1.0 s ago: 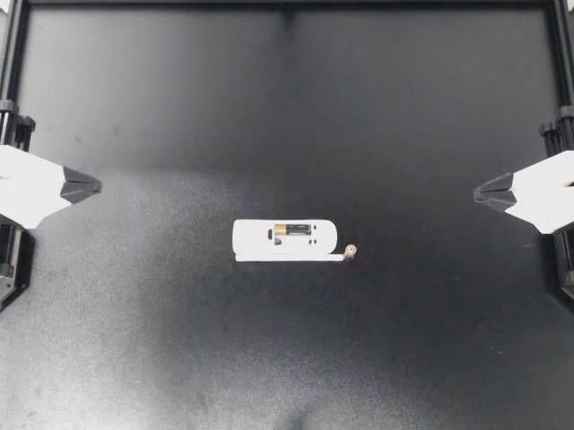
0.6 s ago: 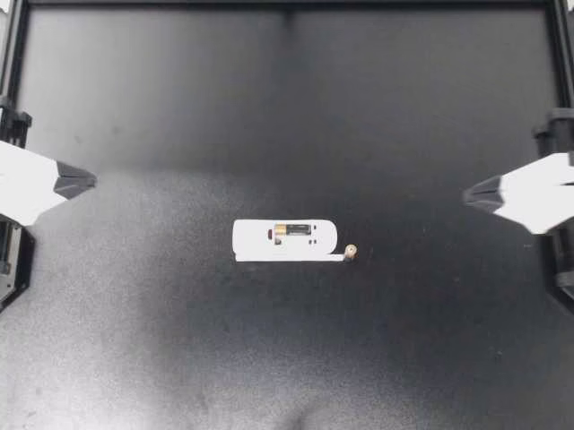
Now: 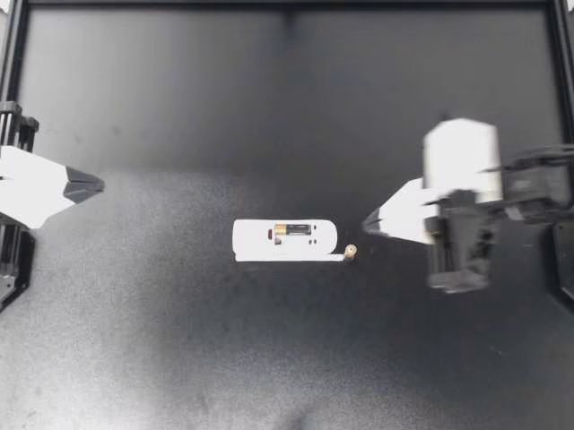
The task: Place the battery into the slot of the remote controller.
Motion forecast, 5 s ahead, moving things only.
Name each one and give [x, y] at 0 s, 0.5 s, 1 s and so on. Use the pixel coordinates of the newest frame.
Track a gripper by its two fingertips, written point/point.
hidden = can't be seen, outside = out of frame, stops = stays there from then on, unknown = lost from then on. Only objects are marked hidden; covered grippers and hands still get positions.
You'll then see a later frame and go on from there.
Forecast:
black and copper battery: [350, 253] [350, 253] [350, 253] [350, 253] [350, 253] [345, 252] [336, 251] [312, 238] [307, 236] [304, 235] [301, 237]
left gripper: [104, 183]/[104, 188] [111, 186]/[111, 192] [113, 188]/[113, 193] [115, 189]/[115, 194] [116, 190]/[116, 195] [129, 195]/[129, 201] [150, 203]/[150, 208] [199, 208]/[199, 212] [236, 223]/[236, 227] [253, 230]/[253, 235] [255, 231]/[255, 236]
right gripper: [362, 223]/[362, 228] [354, 225]/[354, 230] [343, 228]/[346, 251] [342, 235]/[345, 257] [342, 241]/[345, 259] [339, 244]/[342, 258] [333, 244]/[337, 255] [312, 230]/[317, 243] [306, 228]/[311, 241] [303, 228]/[308, 241] [300, 229]/[304, 242]

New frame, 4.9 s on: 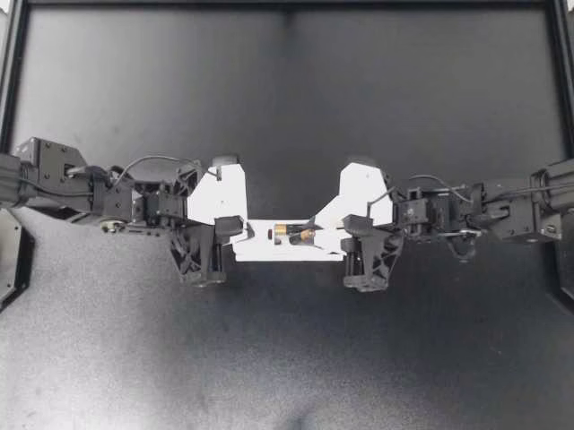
left gripper: [255, 231]/[255, 236] [255, 231]/[255, 236] [255, 231]/[255, 236] [255, 231]/[255, 236] [255, 231]/[255, 236] [255, 231]/[255, 236] [255, 231]/[255, 236] [260, 231]/[260, 235] [268, 230]/[268, 234] [294, 229]/[294, 233] [308, 231]/[308, 236]
right gripper: [300, 228]/[305, 242] [298, 231]/[302, 243] [295, 230]/[299, 244] [296, 229]/[300, 243] [303, 231]/[306, 241] [312, 234]/[313, 240] [312, 236]/[313, 240] [314, 236]/[315, 240] [319, 235]/[321, 239] [331, 234]/[333, 238] [339, 234]/[342, 239]

